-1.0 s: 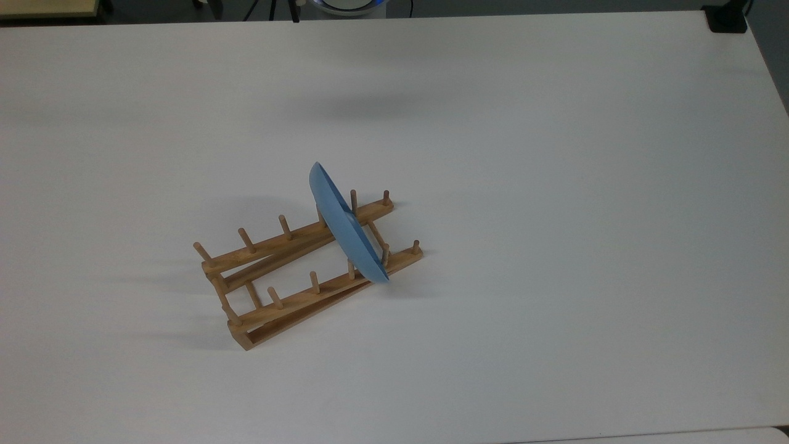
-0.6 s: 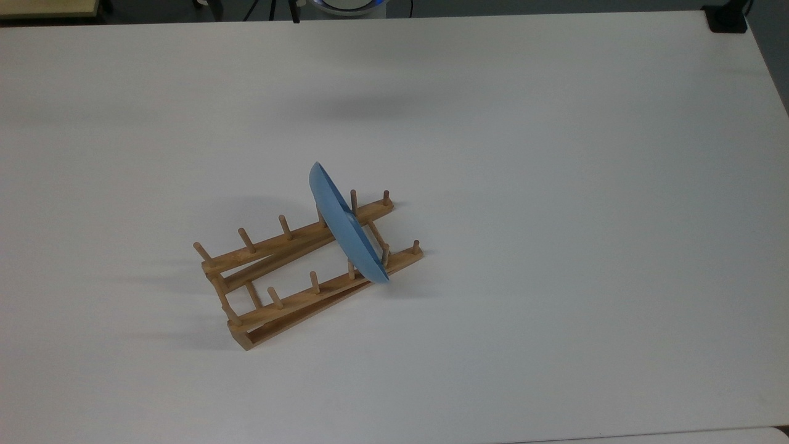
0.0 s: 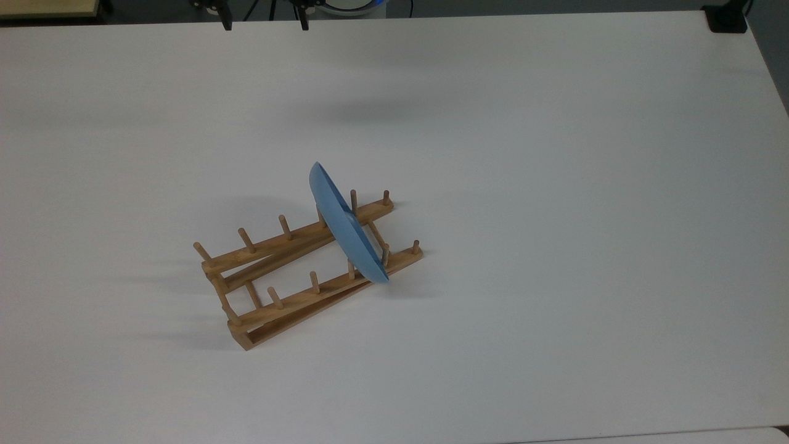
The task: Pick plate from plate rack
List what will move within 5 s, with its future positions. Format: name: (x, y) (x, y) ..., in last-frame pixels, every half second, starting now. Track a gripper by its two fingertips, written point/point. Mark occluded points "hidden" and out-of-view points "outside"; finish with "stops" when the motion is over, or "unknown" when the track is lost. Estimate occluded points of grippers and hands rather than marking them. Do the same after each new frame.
blue plate: (349, 222) (349, 222) (349, 222) (349, 222) (349, 222) (349, 219) (360, 197) (356, 135) (304, 73) (275, 97) (267, 130)
gripper: (233, 26)/(302, 26) (268, 66)/(333, 64) (290, 153)/(340, 150) (310, 194)/(342, 192) (321, 197)/(327, 197) (310, 193)/(316, 193) (301, 177)/(306, 177) (301, 111)/(307, 111) (231, 60)/(236, 59) (210, 118)/(214, 118) (204, 147)/(214, 145)

